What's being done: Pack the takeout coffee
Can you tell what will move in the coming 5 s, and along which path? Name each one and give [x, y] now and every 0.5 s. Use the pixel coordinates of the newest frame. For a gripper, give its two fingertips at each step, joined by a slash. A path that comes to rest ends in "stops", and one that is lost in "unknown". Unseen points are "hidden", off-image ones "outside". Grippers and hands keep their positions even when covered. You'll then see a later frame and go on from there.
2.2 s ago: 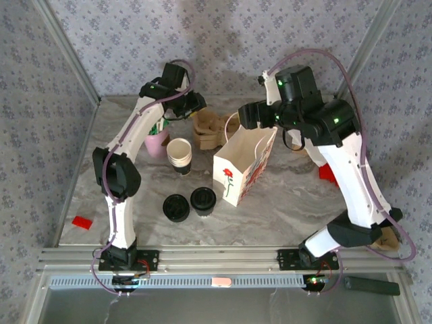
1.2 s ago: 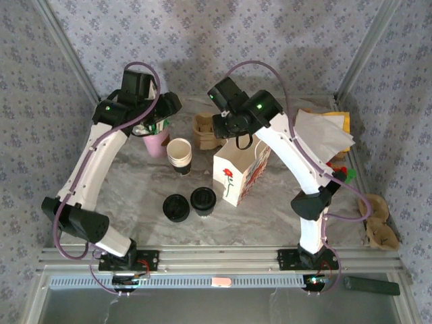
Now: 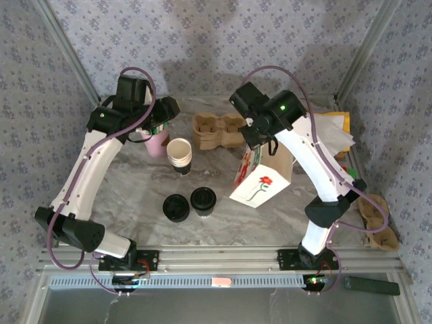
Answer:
flower-printed paper bag: [263, 169] [278, 160] [277, 155] stops
robot's left gripper: [161, 117]/[174, 109] [160, 117]/[174, 109] [159, 121]/[173, 113] [130, 123]/[149, 111] [117, 142]/[139, 125] [129, 144]/[148, 127] [131, 143]/[149, 127] stops
robot's right gripper: [260, 135]/[260, 135] [276, 132]/[277, 132] [255, 135]/[269, 125] [215, 146]/[224, 128] [202, 139]/[209, 125] [206, 131]/[212, 120] [202, 132]/[208, 121] [201, 133]/[207, 122] [201, 135]/[206, 123] [202, 137]/[207, 125] [203, 138]/[208, 125]

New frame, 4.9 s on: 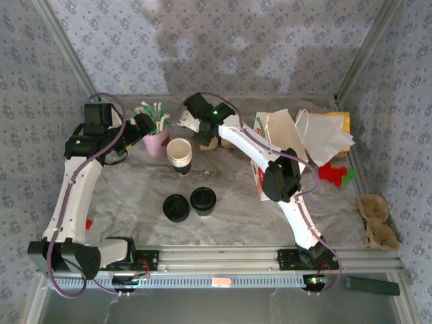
robot's right gripper: [202, 138]/[208, 125] [203, 134]/[207, 124] [204, 129]/[205, 128] [207, 131]/[209, 126] [214, 130]/[216, 125] [211, 131]/[214, 125] [211, 131]/[213, 126] [211, 131]/[213, 126] [211, 131]/[213, 125] [211, 130]/[212, 126] [211, 127]/[211, 126]

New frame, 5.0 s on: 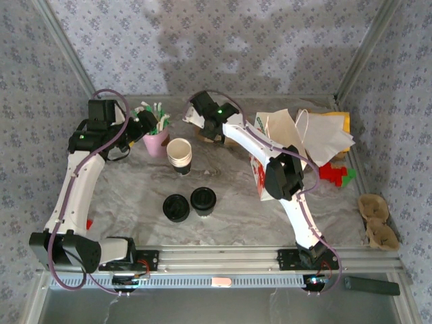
brown pulp cup carrier: [221, 124] [221, 123] [223, 119] [228, 115] [232, 113] stops
robot's left gripper: [135, 138]/[153, 122] [135, 138]/[154, 122] [139, 134]/[158, 118] [157, 131]/[177, 118] [179, 121]/[199, 109] [187, 119]/[206, 106] [189, 121]/[207, 108] [190, 119]/[209, 106] [191, 117]/[209, 104] [191, 119]/[209, 106] [191, 122]/[208, 108]
robot's right gripper: [211, 127]/[211, 126] [211, 125]/[211, 125] [214, 121]/[214, 121] [219, 118]/[219, 118] [222, 116]/[222, 115] stops

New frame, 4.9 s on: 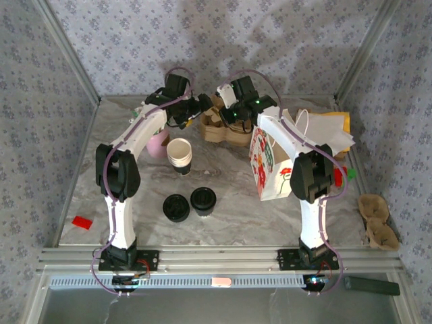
brown pulp cup carrier: [233, 112] [233, 111] [233, 109] [234, 108] [235, 108] [238, 105] [238, 101] [231, 102] [223, 103] [222, 105] [221, 107]
robot's left gripper: [191, 121]/[209, 107] [188, 125]/[206, 111] [187, 125]/[204, 111] [185, 102]/[203, 86] [194, 108]/[211, 93] [195, 114]/[212, 99] [192, 106]/[210, 91] [185, 103]/[203, 87] [179, 89]/[196, 72] [190, 93]/[202, 83] [195, 92]/[199, 89]
robot's right gripper: [222, 115]/[222, 114] [223, 113]/[224, 113] [224, 111]/[224, 111] [227, 106]/[227, 106] [227, 108]/[228, 108] [233, 99]/[233, 99] [235, 96]/[235, 95] [227, 94]/[227, 94] [219, 101]/[219, 101] [217, 103]/[217, 103] [215, 104]/[215, 104]

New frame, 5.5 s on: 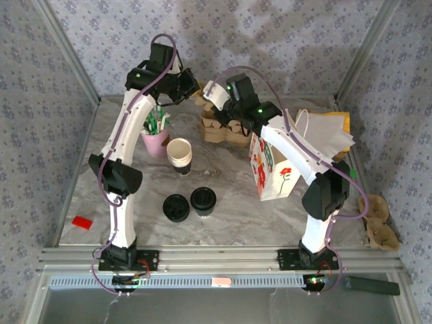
brown pulp cup carrier: [220, 109] [221, 107] [221, 104] [223, 104] [227, 108] [228, 108] [228, 106] [227, 105] [229, 106] [237, 101] [285, 87]
robot's left gripper: [197, 90]/[197, 90] [203, 89]/[203, 89] [189, 86]/[189, 86] [198, 96]/[198, 96] [204, 99]/[204, 99] [207, 98]/[207, 98] [207, 96]/[207, 96] [207, 96]/[207, 96] [205, 94]/[211, 95] [191, 91]/[205, 92] [191, 94]/[210, 98]
robot's right gripper: [215, 105]/[215, 105] [218, 101]/[228, 92] [243, 90]/[257, 90] [229, 110]/[242, 113] [226, 108]/[241, 113] [223, 108]/[238, 112] [226, 104]/[237, 108] [225, 103]/[236, 107] [229, 105]/[237, 109] [239, 101]/[247, 106] [287, 89]/[295, 94]

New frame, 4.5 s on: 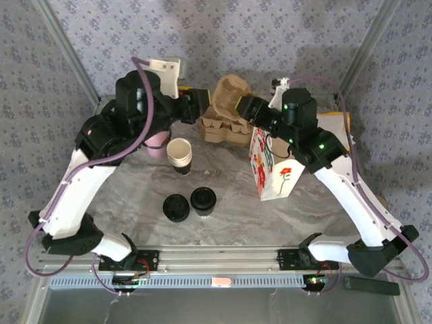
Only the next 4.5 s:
flower-printed paper bag: [277, 155] [277, 155] [277, 155] [277, 155] [277, 155] [277, 168] [277, 168] [277, 169] [277, 169] [271, 163]
brown pulp cup carrier: [237, 101] [285, 87] [299, 96] [301, 97] [302, 97] [302, 100] [300, 105] stops
robot's left gripper: [192, 91]/[205, 92] [190, 94]/[209, 98] [222, 84]/[247, 85] [247, 104]/[266, 108] [254, 116]/[269, 121] [248, 131]/[261, 137] [235, 124]/[250, 131] [253, 121]/[265, 132] [258, 132]/[263, 137] [253, 129]/[253, 129]
robot's right gripper: [239, 102]/[247, 106] [286, 89]/[294, 94] [304, 98]/[312, 104] [306, 100]/[313, 106] [307, 101]/[313, 107] [307, 103]/[313, 109] [304, 108]/[310, 114] stops

